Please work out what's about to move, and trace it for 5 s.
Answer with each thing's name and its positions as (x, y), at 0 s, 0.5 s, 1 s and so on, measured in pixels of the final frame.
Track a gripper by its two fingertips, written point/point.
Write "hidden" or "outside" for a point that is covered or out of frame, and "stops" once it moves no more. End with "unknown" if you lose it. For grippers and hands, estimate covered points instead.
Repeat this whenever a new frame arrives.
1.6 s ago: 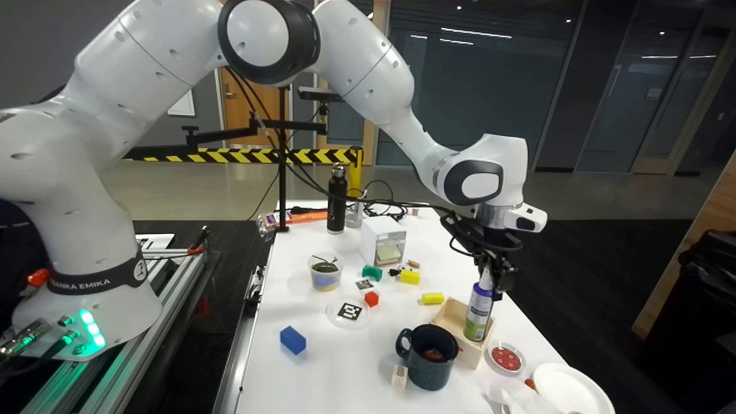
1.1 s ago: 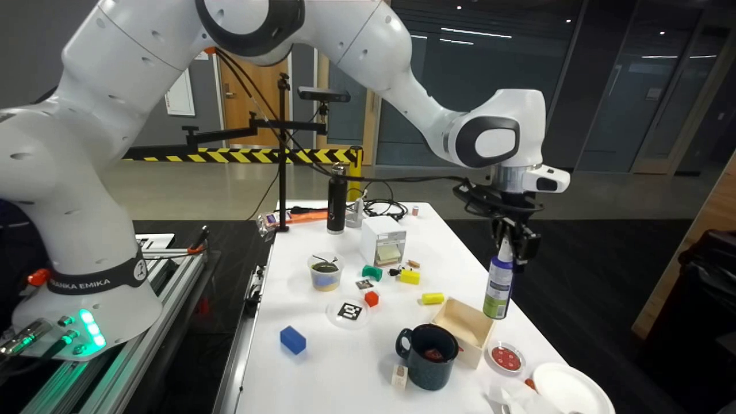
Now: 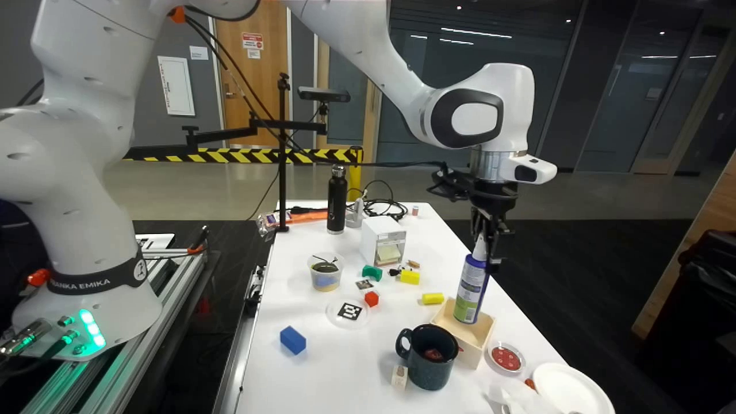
purple spray bottle: (471, 284) (450, 286) (428, 289) (409, 291) (420, 289) (432, 296) (445, 305) (442, 320) (436, 323) (431, 325) (430, 325)
gripper: (493, 273)/(483, 261) (469, 269)/(463, 257) (431, 275)/(427, 263) (423, 282)/(419, 269) (434, 279)/(429, 267) (447, 285)/(442, 272) (459, 294)/(454, 281) (459, 310)/(453, 295) (448, 319)/(444, 305) (443, 317)/(440, 303) (443, 316)/(439, 302)

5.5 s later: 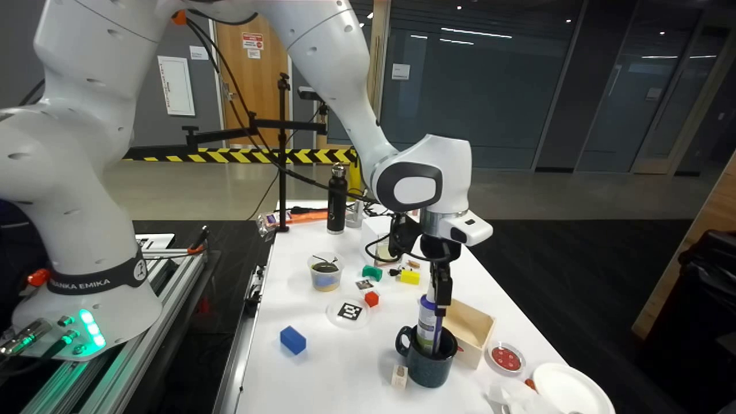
gripper: (441, 315)/(437, 295) (441, 314)/(436, 289) (461, 298)/(454, 274) (469, 249)/(458, 229) (428, 229)/(415, 212) (405, 236)/(388, 219) (405, 263)/(379, 243) (408, 264)/(377, 247) (406, 259)/(375, 243) (399, 262)/(375, 243) (376, 268)/(355, 249)

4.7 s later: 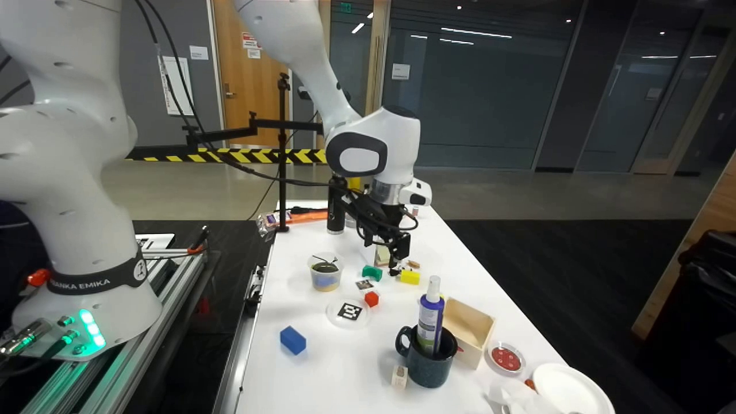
clear plastic cup with contents: (325, 273) (325, 273) (325, 273) (325, 273) (325, 273) (325, 273) (327, 273) (330, 264) (334, 253) (365, 249) (397, 250)
gripper: (393, 266)/(370, 247) (366, 265)/(346, 247) (341, 267)/(323, 248) (327, 269)/(310, 250) (331, 271)/(314, 252) (350, 279)/(332, 259) (349, 280)/(340, 270) (339, 277)/(339, 276) (343, 263)/(342, 263) (376, 248)/(375, 247) (408, 254)/(408, 254)

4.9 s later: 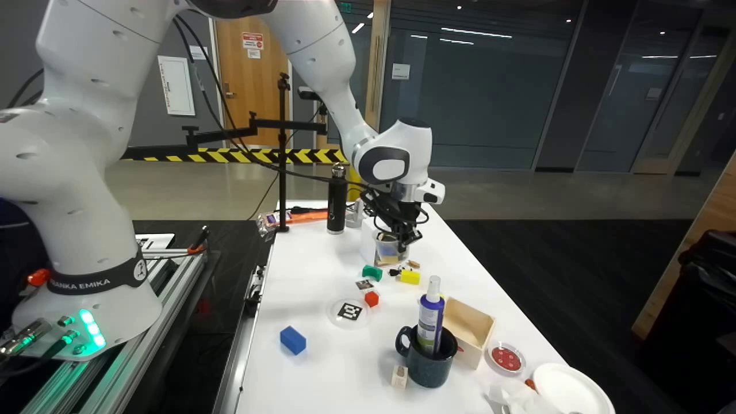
clear plastic cup with contents: (391, 247) (412, 256) (434, 265) (449, 274) (457, 283) (461, 294) (462, 304) (464, 314) (467, 317) (466, 322) (465, 326)
gripper: (401, 251)/(400, 250) (421, 262)/(421, 261) (441, 273)/(440, 272) (459, 284)/(458, 283) (462, 291)/(461, 290) (466, 302)/(466, 301) (467, 312)/(467, 311) (465, 318)/(465, 317) (470, 321)/(470, 320) (468, 332)/(468, 331) (465, 339)/(465, 336)

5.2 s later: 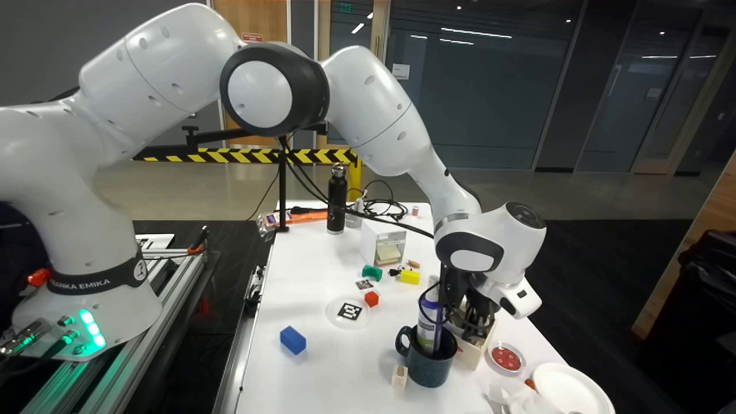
gripper: (466, 340)/(466, 330) (497, 319)/(493, 293) (471, 291)/(463, 265) (422, 280)/(411, 255) (368, 285)/(360, 260) (348, 294)/(341, 269) (347, 305)/(341, 279) (349, 324)/(345, 296) (355, 333)/(352, 306) (360, 343)/(358, 314) (360, 346)/(359, 324)

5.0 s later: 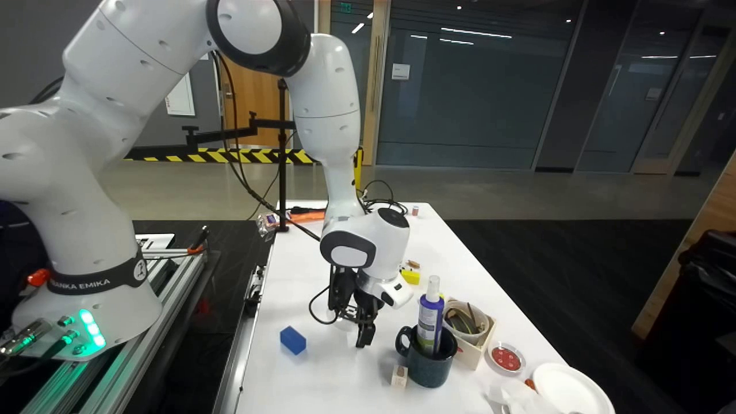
clear round lid with marker tag: (348, 313) (354, 320) (357, 320) (360, 312) (362, 296) (372, 278) (401, 263) (428, 260) (445, 262) (453, 273) (452, 287)
gripper: (360, 346)/(359, 324) (362, 341)/(361, 333) (362, 337)/(362, 335) (367, 324)/(367, 323) (363, 310)/(362, 308) (375, 288)/(375, 287) (409, 270)/(409, 269) (438, 266)/(437, 264) (457, 268)/(456, 266) (463, 284)/(463, 282) (460, 304)/(459, 303)

